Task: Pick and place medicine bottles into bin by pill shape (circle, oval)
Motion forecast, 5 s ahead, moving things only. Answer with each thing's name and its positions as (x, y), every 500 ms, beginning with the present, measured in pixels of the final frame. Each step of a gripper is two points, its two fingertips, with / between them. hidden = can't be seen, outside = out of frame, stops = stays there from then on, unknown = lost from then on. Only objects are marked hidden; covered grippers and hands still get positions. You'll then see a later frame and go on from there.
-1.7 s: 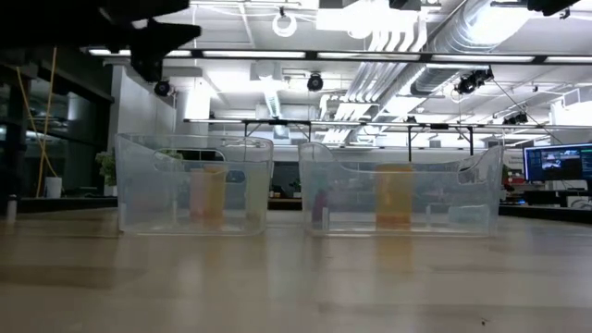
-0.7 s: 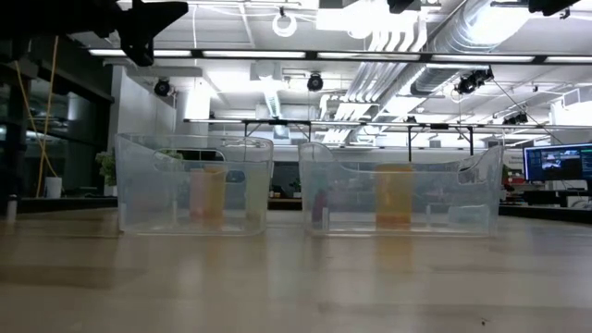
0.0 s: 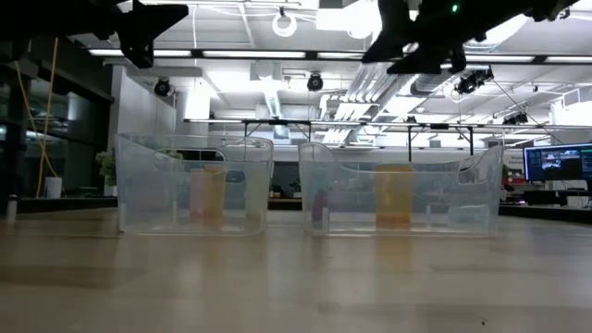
robot's right gripper: (363, 60)/(386, 70) (421, 130)/(448, 130) (474, 168)/(478, 162) (499, 202)/(491, 192) (502, 217)/(485, 207) (505, 220)/(491, 213) (502, 219)/(494, 215) (502, 219)/(494, 216) (501, 219)/(486, 212) (500, 220)/(477, 215) (498, 219)/(483, 217)

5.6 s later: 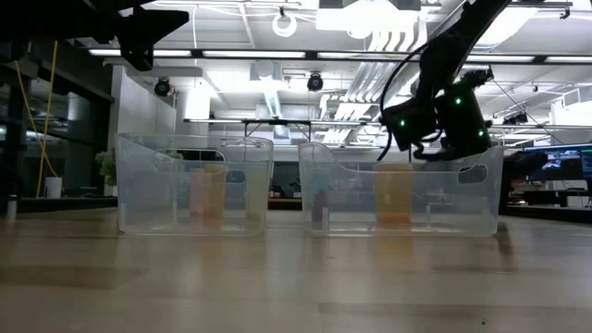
pale green translucent bottle: (472, 211) (445, 142) (353, 60) (279, 50) (240, 85) (212, 121) (199, 158) (187, 196) (182, 211) stops
robot's right gripper: (503, 208)/(491, 206) (460, 158)/(453, 155) (353, 92)/(351, 92) (264, 85)/(266, 89) (217, 140)/(220, 141) (219, 148)/(221, 148) (223, 153)/(225, 154) (213, 142)/(219, 142) (254, 61)/(254, 69) outside/(340, 16) outside/(337, 16)

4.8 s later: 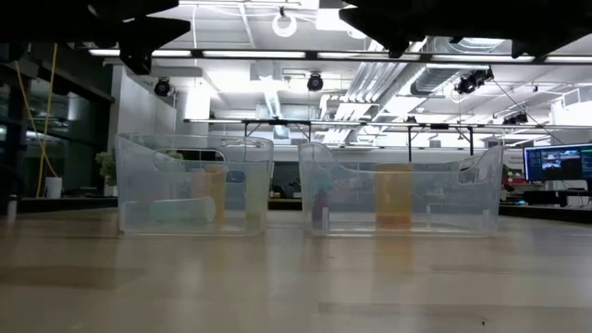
teal translucent bottle: hidden hidden hidden hidden hidden hidden hidden hidden (1, 44) (166, 85) (170, 127)
robot's left gripper: (189, 9)/outside outside outside outside outside outside outside outside outside (169, 52)/(150, 50) (192, 109)/(181, 108)
robot's right gripper: outside/(337, 15) outside/(337, 16) (338, 5)/(336, 22) (338, 7)/(336, 25) (338, 9)/(336, 26) (338, 10)/(336, 27) (338, 12)/(336, 30) (338, 14)/(336, 31) (338, 13)/(336, 31) (338, 14)/(336, 32) (338, 19)/(336, 36)

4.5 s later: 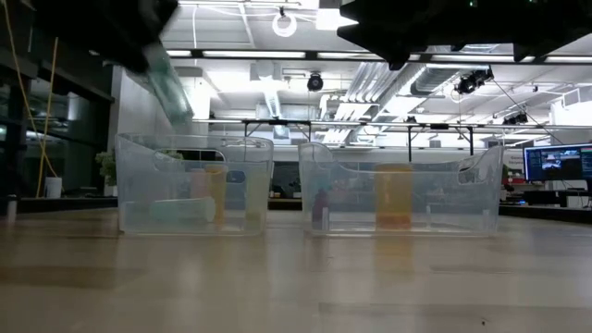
teal translucent bottle: (166, 85) (170, 127) (171, 163) (160, 176) (150, 188) stops
robot's left gripper: (169, 52)/(150, 50) (192, 109)/(181, 108) (177, 123)/(161, 120) (197, 41)/(182, 31) (172, 3)/outside (150, 36)/(146, 31) (149, 52)/(149, 52) stops
robot's right gripper: (338, 14)/(336, 32) (338, 19)/(336, 36) (338, 19)/(336, 36) (338, 20)/(336, 37) (338, 20)/(336, 37) (337, 21)/(337, 38) (368, 37)/(366, 48) (439, 73)/(438, 73) (459, 77)/(459, 77) (464, 87)/(464, 87) (464, 90)/(464, 90)

